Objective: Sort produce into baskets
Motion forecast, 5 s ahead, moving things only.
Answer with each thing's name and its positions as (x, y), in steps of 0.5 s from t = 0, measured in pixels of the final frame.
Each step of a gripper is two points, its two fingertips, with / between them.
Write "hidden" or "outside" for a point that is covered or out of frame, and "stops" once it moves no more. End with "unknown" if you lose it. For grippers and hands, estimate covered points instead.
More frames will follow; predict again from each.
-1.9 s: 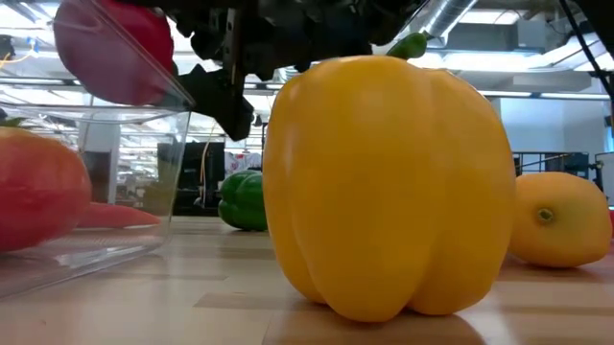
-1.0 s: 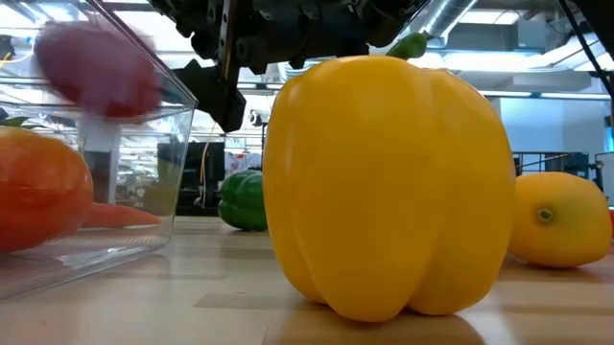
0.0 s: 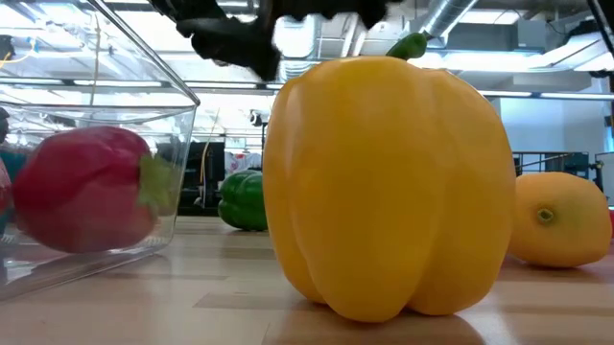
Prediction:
yellow bell pepper: (388, 184) (388, 184) (388, 184) (388, 184) (388, 184) (388, 184) (388, 184) (377, 185) (346, 186) (308, 186) (303, 185)
robot's right gripper: outside/(190, 22) outside outside outside outside/(336, 41) outside/(330, 67) outside/(332, 65) (467, 108)/(336, 134) (435, 182)/(329, 183) (366, 158)/(309, 180) (365, 160)/(313, 181)

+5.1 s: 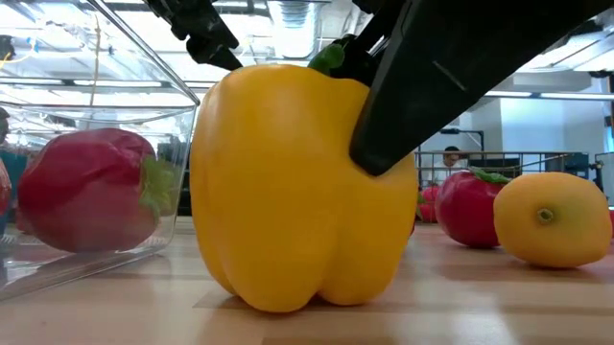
yellow bell pepper: (303, 185) (298, 125) (345, 52) (385, 69) (405, 105) (413, 141) (421, 176) (421, 176) (422, 180) (427, 195) (430, 198)
robot's left gripper: (243, 72)/(237, 49) (243, 71)/(237, 49) (242, 72)/(236, 49) (242, 72)/(236, 49) (242, 72)/(236, 49) (242, 72)/(236, 49) (242, 72)/(236, 50) (240, 74)/(235, 51) (206, 100)/(203, 77) (200, 103)/(199, 80) (160, 136)/(164, 119)
robot's right gripper: (365, 160)/(313, 181) (342, 99)/(310, 138) (365, 21)/(351, 59) (387, 57)/(391, 67) (418, 114)/(429, 115) (420, 162)/(429, 164) (421, 169)/(430, 171) stops

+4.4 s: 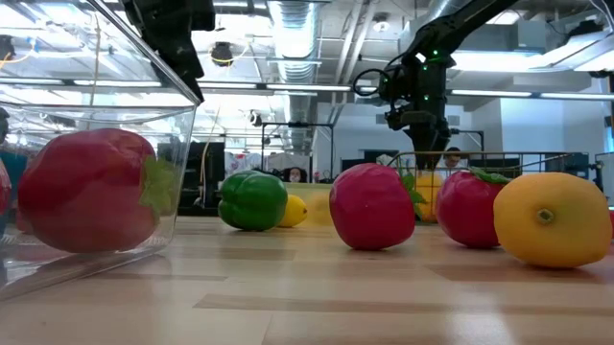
red chili pepper: (88, 216) (88, 216) (88, 216) (88, 216) (88, 216) (88, 216) (69, 198) (38, 168) (6, 138) hidden hidden
robot's left gripper: (202, 102)/(200, 79) (172, 123)/(176, 102) (117, 184)/(123, 175) (104, 215)/(112, 206) (107, 220)/(114, 214) (109, 218)/(111, 216) (115, 196)/(115, 192) (83, 133)/(82, 127) outside outside outside

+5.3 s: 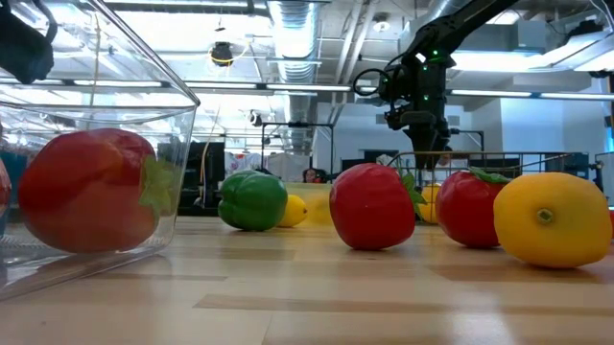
orange citrus fruit: (553, 219) (553, 219) (553, 219) (553, 219) (553, 219) (553, 219) (553, 219) (548, 219) (545, 219) (432, 109) (320, 116)
robot's left gripper: outside outside outside (61, 103)/(47, 72) (99, 104)/(87, 77) (113, 104)/(104, 77) (113, 104)/(105, 78) (115, 105)/(107, 79) (116, 105)/(107, 79) (129, 106)/(122, 84) (138, 106)/(132, 88)
robot's right gripper: (420, 168)/(431, 171) (419, 142)/(432, 147) (409, 100)/(422, 115) (416, 58)/(416, 91) outside/(443, 53) (610, 54)/(485, 121) outside/(482, 208) (603, 219)/(495, 216) (591, 213)/(500, 214) (452, 103)/(407, 123) (324, 114)/(317, 115)

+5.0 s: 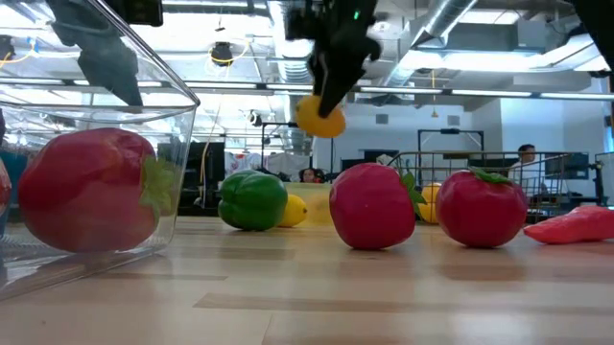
orange citrus fruit: (320, 116) (325, 125) (329, 134) (331, 138) (329, 148) (329, 181) (333, 203) stops
robot's left gripper: (138, 106)/(132, 88) (165, 100)/(166, 94) (166, 99)/(165, 94) (166, 99)/(165, 95) (167, 98)/(166, 94) (169, 97)/(169, 93) (169, 97)/(169, 93) (186, 89)/(194, 78) (229, 70)/(240, 57) (231, 98)/(248, 82) (239, 125)/(254, 104)
robot's right gripper: (324, 114)/(317, 115) (330, 137)/(335, 135) (328, 136)/(335, 139) (324, 135)/(332, 137) (323, 138)/(331, 140) (322, 184)/(329, 183) (321, 187)/(331, 186) (327, 152)/(334, 152) (368, 97)/(373, 105) (360, 88)/(367, 96) (364, 89)/(370, 97)

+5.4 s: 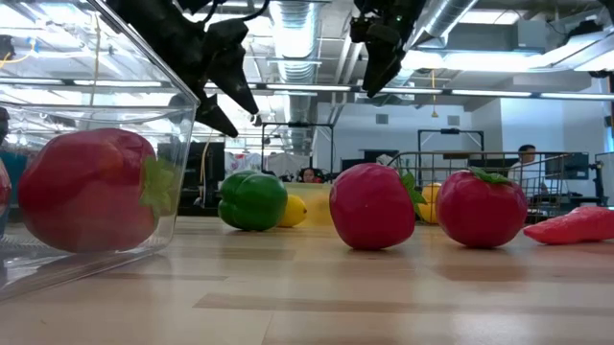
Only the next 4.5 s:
green bell pepper: (252, 200) (252, 200) (252, 200) (252, 200) (257, 201) (286, 167) (322, 124) (365, 122) (410, 131) (446, 137)
robot's left gripper: (237, 135)/(255, 114) (237, 134)/(254, 114) (233, 140)/(254, 113) (233, 142)/(257, 116) (242, 187)/(270, 174) (249, 208)/(277, 205) (302, 159)/(326, 142) (364, 99)/(388, 86) (424, 125)/(450, 112) (441, 147)/(467, 134)
robot's right gripper: (364, 89)/(370, 97) (387, 78)/(388, 95) (410, 68)/(411, 91) (423, 86)/(417, 110) (415, 87)/(409, 111) (414, 87)/(408, 110) (414, 86)/(408, 109) (431, 15)/(417, 50) outside/(424, 25) outside/(424, 26)

